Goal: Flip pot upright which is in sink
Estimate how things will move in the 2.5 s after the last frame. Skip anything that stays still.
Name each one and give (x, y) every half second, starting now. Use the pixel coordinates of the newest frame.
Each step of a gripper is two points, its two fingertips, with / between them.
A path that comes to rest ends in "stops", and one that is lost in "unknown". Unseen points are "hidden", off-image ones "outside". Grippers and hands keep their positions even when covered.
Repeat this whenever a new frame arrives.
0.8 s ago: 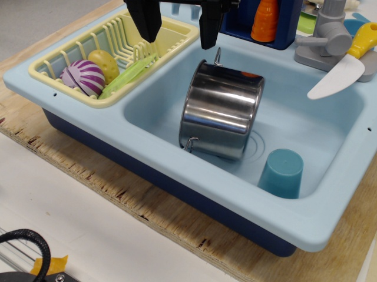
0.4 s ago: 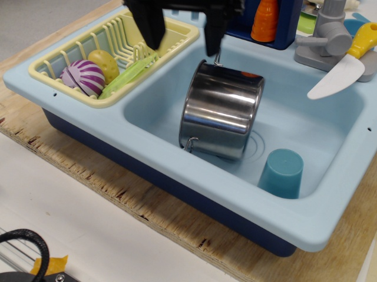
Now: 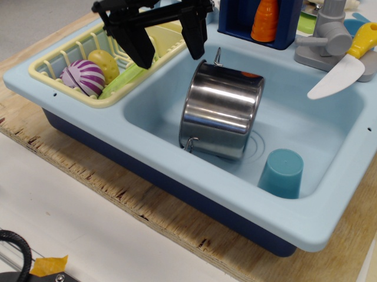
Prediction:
stainless steel pot: (220, 110) (220, 110) (220, 110) (227, 112) (200, 106) (215, 115)
black robot gripper: (146, 68)/(197, 58) (164, 90)/(208, 71) (181, 104)/(221, 79) (218, 104)/(248, 89) (217, 103)/(243, 107) (242, 114)/(274, 113)

